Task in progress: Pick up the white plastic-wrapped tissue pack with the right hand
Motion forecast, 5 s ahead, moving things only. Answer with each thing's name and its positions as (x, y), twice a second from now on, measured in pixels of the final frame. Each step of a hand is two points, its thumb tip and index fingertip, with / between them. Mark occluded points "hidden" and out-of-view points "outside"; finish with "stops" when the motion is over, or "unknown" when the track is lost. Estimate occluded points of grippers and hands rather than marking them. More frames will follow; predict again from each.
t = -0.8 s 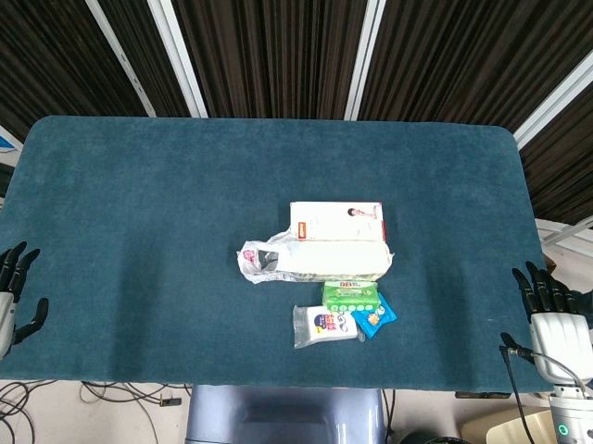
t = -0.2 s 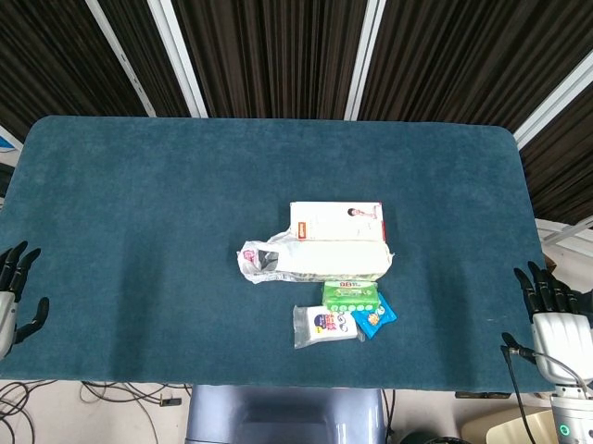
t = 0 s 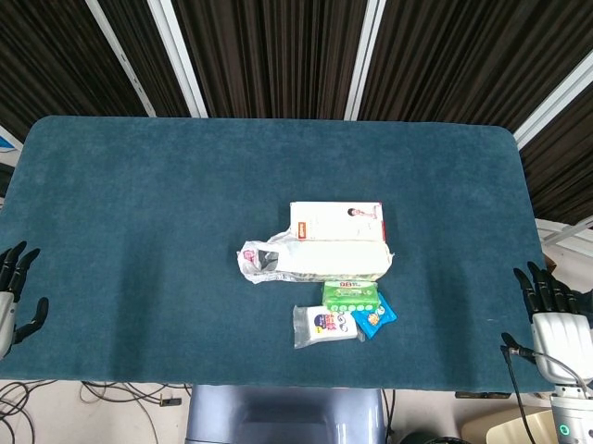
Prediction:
white plastic-wrapped tissue pack: (317, 259) (317, 259) (317, 259) (317, 259) (317, 259) (317, 259) (317, 262) (320, 269) (321, 269) (322, 266) (325, 245)
green soap pack: (350, 296) (350, 296) (350, 296) (350, 296) (350, 296) (350, 296) (350, 297) (349, 299) (348, 304) stops
small blue packet: (373, 315) (373, 315) (373, 315) (373, 315) (373, 315) (373, 315) (373, 315) (373, 317) (373, 326) (373, 333) (373, 332)
left robot hand: (44, 299)/(39, 250) (44, 300)/(38, 250) (42, 300)/(35, 250) (40, 299)/(33, 249) (40, 297)/(32, 248) (39, 295)/(30, 246) (37, 295)/(29, 246) stops
right robot hand: (504, 334)/(515, 269) (498, 337)/(509, 271) (451, 317)/(444, 251) (396, 306)/(381, 242) (350, 300)/(336, 240) (328, 291)/(316, 236) (321, 290)/(311, 239) (324, 294)/(315, 245) (323, 293)/(319, 248) (324, 290)/(321, 248) (335, 275)/(335, 227)

